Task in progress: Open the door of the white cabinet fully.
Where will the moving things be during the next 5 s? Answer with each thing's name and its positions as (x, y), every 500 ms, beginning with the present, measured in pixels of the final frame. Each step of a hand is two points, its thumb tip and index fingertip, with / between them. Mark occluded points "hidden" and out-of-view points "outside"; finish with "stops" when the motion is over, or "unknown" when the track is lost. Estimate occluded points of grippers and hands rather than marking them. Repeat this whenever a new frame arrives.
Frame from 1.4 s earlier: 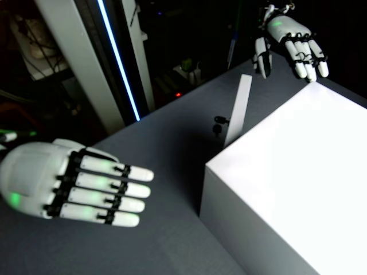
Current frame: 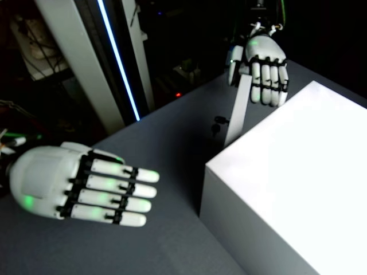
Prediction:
white cabinet door: (235, 123) (233, 123) (226, 122) (216, 122) (205, 126) (186, 135) (181, 139) (175, 144) (172, 146) stops
left robot hand: (124, 162)/(159, 177) (126, 157)/(160, 178) (126, 156)/(160, 179) (126, 156)/(160, 179) (126, 156)/(161, 179) (127, 157)/(162, 179) (127, 158)/(162, 180) (127, 159)/(162, 180) (129, 158)/(163, 180) (128, 159)/(162, 183) (127, 163)/(162, 184)
right robot hand: (231, 85)/(255, 103) (226, 90)/(248, 108) (222, 91)/(237, 112) (216, 95)/(225, 117) (204, 99)/(212, 119) (194, 105)/(197, 123) (184, 106)/(186, 123) (174, 108)/(175, 124) (175, 109)/(177, 122) (202, 96)/(208, 115) (244, 77)/(273, 85)

